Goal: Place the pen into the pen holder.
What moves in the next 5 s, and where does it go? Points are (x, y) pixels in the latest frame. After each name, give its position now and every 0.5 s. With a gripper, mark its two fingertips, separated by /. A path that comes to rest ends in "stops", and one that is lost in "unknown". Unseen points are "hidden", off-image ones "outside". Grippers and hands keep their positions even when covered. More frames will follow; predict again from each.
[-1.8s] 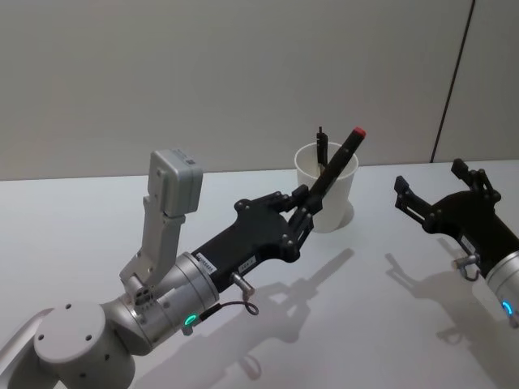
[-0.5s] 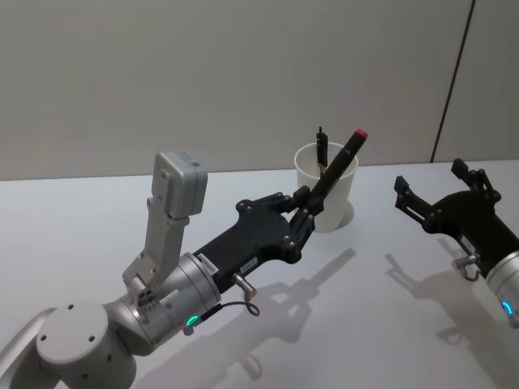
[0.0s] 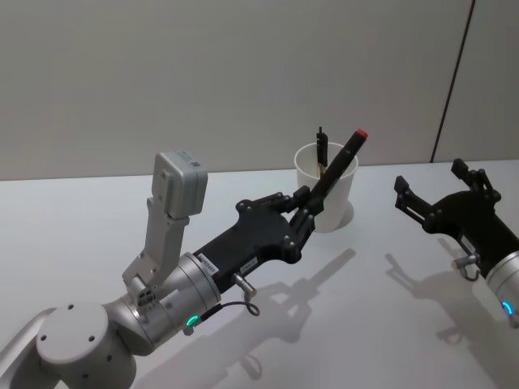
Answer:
robot's right gripper: (399, 180)/(454, 162) (399, 180)/(454, 162) (399, 180)/(454, 162) (399, 180)/(454, 162) (399, 180)/(454, 162) (399, 180)/(454, 162) (391, 181)/(446, 159) (374, 180)/(427, 151) (369, 181)/(421, 149) (368, 182)/(420, 149) (367, 193)/(418, 158)

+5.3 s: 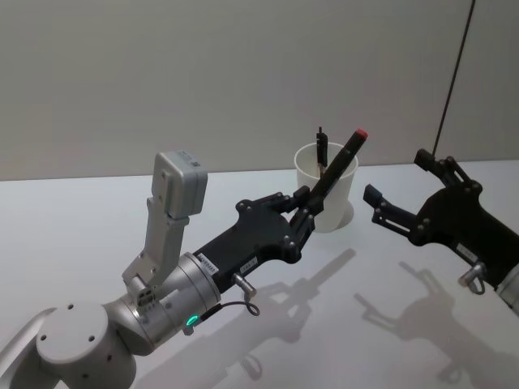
robot's right gripper: (368, 189)/(418, 154) (372, 179)/(419, 150) (377, 177)/(415, 159) (378, 169)/(411, 163) (360, 164)/(391, 159) (345, 162)/(377, 158) (328, 162)/(359, 160) (320, 154)/(347, 159) (313, 148)/(338, 159) (311, 145)/(336, 158) (310, 144)/(336, 158)

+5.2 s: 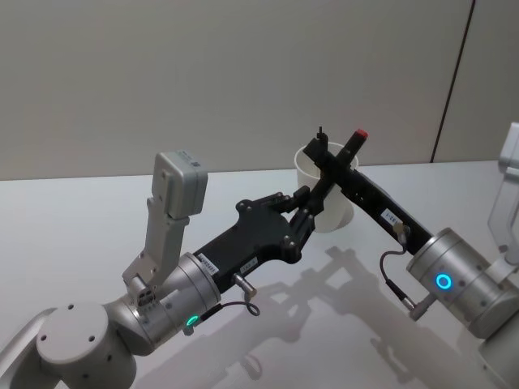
black marker with red ends: (327, 180) (327, 180) (327, 180) (327, 180) (328, 181) (331, 182) (330, 182) (341, 165) (355, 143) (370, 122) (356, 105)
robot's left gripper: (310, 196)/(319, 202) (310, 196)/(319, 202) (310, 196)/(319, 202) (310, 196)/(319, 202) (310, 196)/(319, 202) (308, 193)/(323, 203) (299, 185)/(336, 211) (293, 182)/(341, 216) stops
robot's right gripper: (311, 143)/(336, 158) (316, 143)/(342, 157) (323, 146)/(338, 154) (329, 150)/(335, 153) (330, 150)/(336, 153) (331, 150)/(337, 153) (330, 150)/(336, 153) (338, 144)/(344, 147) (365, 120)/(372, 121) (368, 86)/(377, 85) (350, 71)/(359, 67)

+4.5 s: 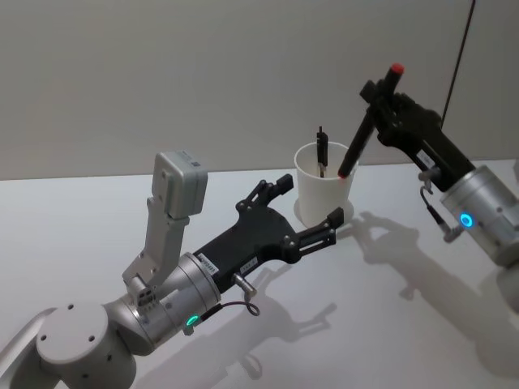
black marker with red ends: (370, 122) (356, 105) (339, 113) (329, 127) (313, 163) stops
robot's left gripper: (293, 182)/(341, 216) (293, 182)/(341, 216) (293, 182)/(341, 216) (293, 182)/(341, 216) (293, 182)/(341, 216) (293, 182)/(341, 216) (293, 182)/(341, 216) (274, 172)/(322, 202) (236, 150)/(286, 177) (216, 137)/(268, 163) (215, 137)/(267, 163)
robot's right gripper: (368, 86)/(377, 85) (350, 71)/(359, 67) (330, 82)/(340, 77) (318, 98)/(327, 93) (306, 107)/(329, 93) (299, 112)/(341, 87) (329, 104)/(375, 81) (341, 114)/(388, 93) (364, 141)/(413, 122) (387, 166)/(440, 148) (399, 180)/(455, 162)

